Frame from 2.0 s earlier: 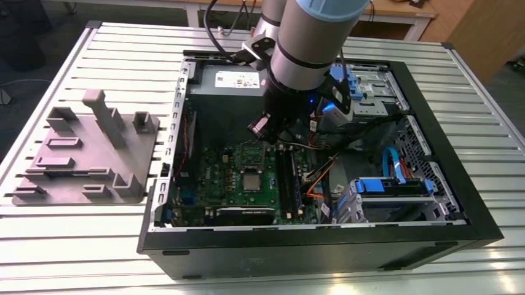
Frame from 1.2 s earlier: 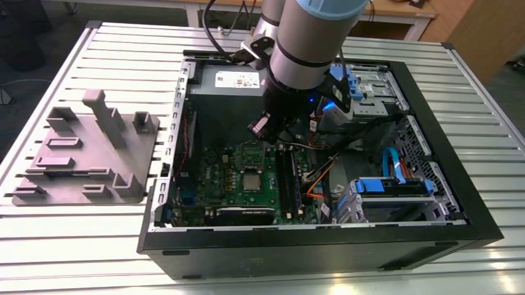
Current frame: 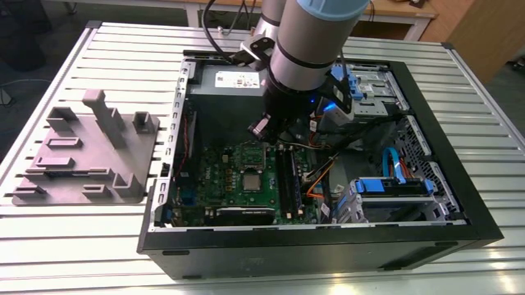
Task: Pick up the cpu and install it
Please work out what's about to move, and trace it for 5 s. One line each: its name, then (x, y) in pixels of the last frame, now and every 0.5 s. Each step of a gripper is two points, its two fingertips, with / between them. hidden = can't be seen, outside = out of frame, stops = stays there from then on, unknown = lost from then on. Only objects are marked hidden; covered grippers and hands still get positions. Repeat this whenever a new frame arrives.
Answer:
metal CPU socket load plate: (252, 157) (252, 158) (252, 162) (252, 170) (252, 178) (252, 183) stops
gripper: (274, 144)/(274, 144) (274, 147)/(274, 147) (274, 151)/(274, 151) (275, 155)/(275, 155) (275, 159)/(275, 159) (275, 160)/(275, 160) (275, 160)/(275, 160) (275, 160)/(275, 160) (271, 160)/(271, 160) (264, 161)/(264, 161) (262, 162)/(262, 162)

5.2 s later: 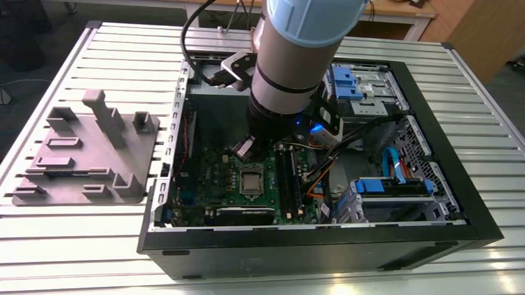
gripper: (262, 162)/(262, 162) (262, 162)/(262, 162) (262, 162)/(262, 162) (262, 161)/(262, 161) (262, 158)/(262, 158) (262, 153)/(262, 153) (263, 149)/(263, 149) (269, 147)/(269, 147) (273, 142)/(273, 142) stops

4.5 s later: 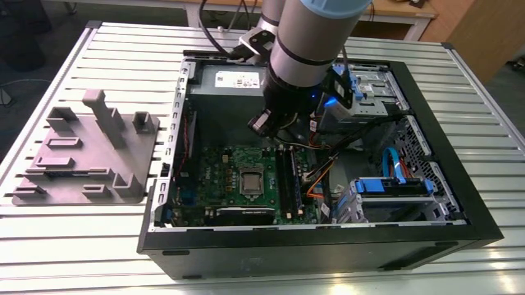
thin metal socket lever: (265, 155) (265, 155) (265, 155) (265, 155) (265, 155) (265, 157) (265, 159) (266, 160) (266, 162) stops
gripper: (274, 137)/(274, 137) (273, 138)/(273, 138) (273, 141)/(273, 141) (273, 143)/(273, 143) (273, 147)/(272, 147) (273, 152)/(273, 152) (273, 156)/(273, 156) (273, 161)/(273, 161) (273, 163)/(273, 163) (273, 165)/(273, 165) (273, 169)/(273, 169)

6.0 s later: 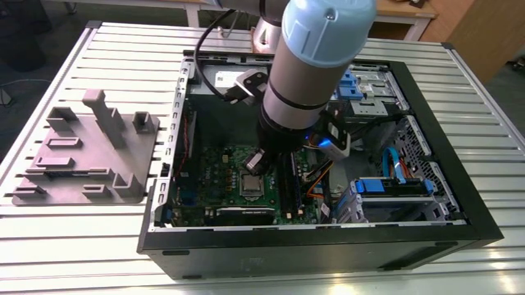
gripper: (270, 175)/(270, 175) (269, 178)/(269, 178) (269, 181)/(269, 181) (270, 182)/(269, 182) (270, 183)/(270, 183) (270, 183)/(270, 183) (270, 183)/(270, 183) (270, 184)/(270, 184) (270, 185)/(270, 185) stops

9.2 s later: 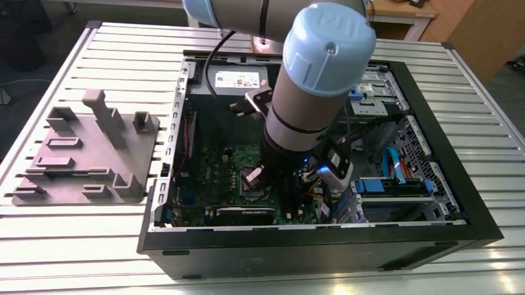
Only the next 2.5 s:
gripper: (275, 190)/(275, 190) (275, 188)/(275, 189) (271, 188)/(271, 188) (263, 186)/(263, 186) (261, 183)/(260, 183) (261, 178)/(261, 178)

